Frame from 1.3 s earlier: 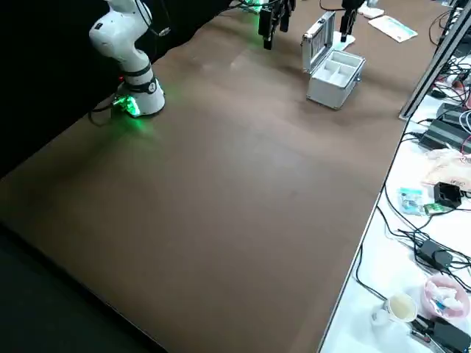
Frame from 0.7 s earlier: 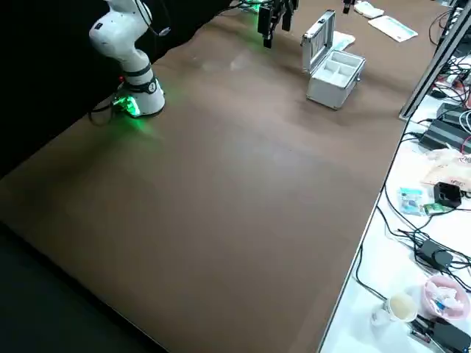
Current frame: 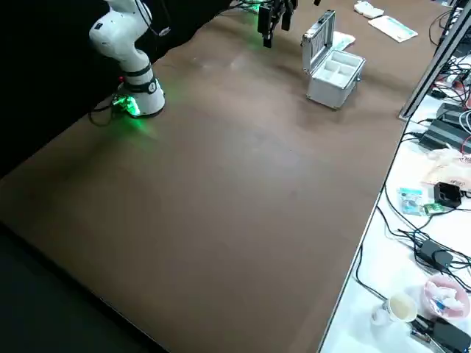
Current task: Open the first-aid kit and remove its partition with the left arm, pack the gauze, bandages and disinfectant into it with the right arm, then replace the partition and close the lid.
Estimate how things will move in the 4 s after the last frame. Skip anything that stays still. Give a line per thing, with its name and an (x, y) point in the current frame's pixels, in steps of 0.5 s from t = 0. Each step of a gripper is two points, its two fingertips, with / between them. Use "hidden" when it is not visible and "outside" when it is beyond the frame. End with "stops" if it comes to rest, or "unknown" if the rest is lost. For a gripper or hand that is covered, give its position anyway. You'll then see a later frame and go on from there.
silver first-aid kit: (332, 65) (334, 69) (335, 72) stops
robot's left gripper: (317, 3)/(317, 3) (315, 18)/(316, 18) (337, 25)/(337, 25) (345, 22)/(345, 22) (346, 13)/(350, 9) outside outside outside outside
robot's right gripper: (268, 47)/(284, 31) (267, 47)/(284, 31) (268, 46)/(284, 30) (268, 45)/(284, 30) (268, 45)/(284, 30) (267, 46)/(283, 31) (258, 44)/(278, 28) stops

